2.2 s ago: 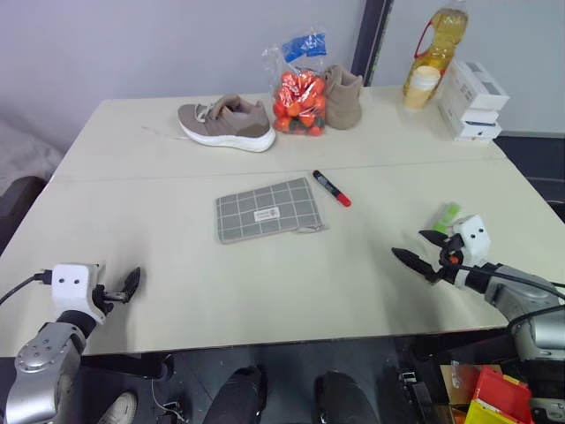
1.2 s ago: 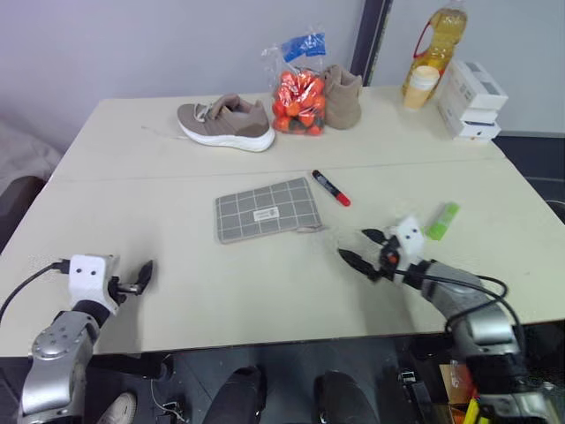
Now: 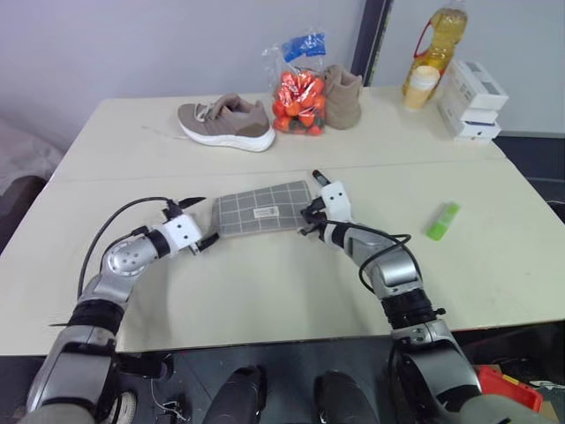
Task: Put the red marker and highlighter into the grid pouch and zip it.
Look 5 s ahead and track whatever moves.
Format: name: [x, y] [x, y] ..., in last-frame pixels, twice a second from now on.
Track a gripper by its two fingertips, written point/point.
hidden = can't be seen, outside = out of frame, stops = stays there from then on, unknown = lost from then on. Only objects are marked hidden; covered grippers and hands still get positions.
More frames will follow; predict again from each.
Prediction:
grey grid pouch: [262, 209] [262, 207] [253, 205] [248, 206] [258, 206] [265, 204] [251, 199] [224, 194] [239, 190] [253, 186] [267, 199]
red and black marker: [332, 188] [329, 187] [322, 186] [319, 186] [322, 186] [323, 186] [323, 186] [322, 187] [316, 190] [310, 193] [302, 208]
green highlighter: [443, 221] [440, 219] [432, 216] [429, 214] [432, 216] stops
left gripper: [207, 198]/[220, 234] [227, 202]/[231, 231] [229, 218]/[228, 227] [218, 224]/[222, 230] [226, 222]/[231, 228] [234, 219]/[240, 224] [223, 217]/[228, 221] [203, 217]/[208, 220] [214, 213]/[220, 216] [225, 209]/[232, 213] [242, 219]/[246, 224]
right gripper: [301, 213]/[305, 209] [298, 212]/[302, 210] [298, 210]/[311, 201] [297, 209]/[322, 193] [292, 210]/[306, 202] [272, 216]/[276, 213] [267, 222]/[277, 212] [317, 205]/[333, 192] [320, 208]/[331, 197] [322, 211]/[328, 203] [317, 221]/[321, 213]

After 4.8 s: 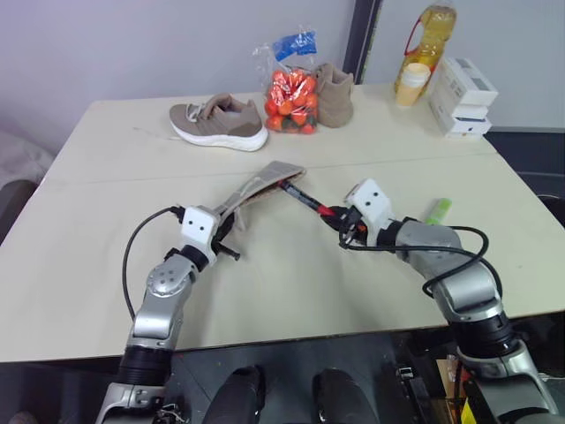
grey grid pouch: [258, 187] [277, 210] [284, 208] [282, 204] [281, 202] [279, 195] [288, 205] [297, 215] [307, 201] [321, 183] [319, 190]
red and black marker: [307, 199] [298, 217] [301, 212] [297, 208] [294, 205] [287, 198] [297, 208] [307, 217] [311, 216] hidden hidden
green highlighter: [436, 217] [438, 218] [442, 220] [438, 216] [411, 205] [335, 210] [326, 219] [318, 229] [313, 205] [321, 181] [329, 185]
left gripper: [230, 208]/[236, 212] [256, 228]/[257, 236] [262, 226]/[263, 233] [265, 227]/[267, 233] [261, 224]/[264, 230] [253, 216]/[257, 221] [266, 224]/[267, 231] [278, 233]/[277, 242] [281, 219]/[283, 226] [287, 201]/[291, 206] [286, 204]/[289, 209]
right gripper: [320, 216]/[326, 208] [320, 225]/[327, 214] [361, 219]/[383, 195] [423, 221]/[449, 208] [407, 219]/[419, 211] [340, 225]/[349, 211] [331, 232]/[340, 220] [323, 240]/[330, 229] [310, 246]/[330, 210] [293, 235]/[312, 209] [298, 219]/[313, 208]

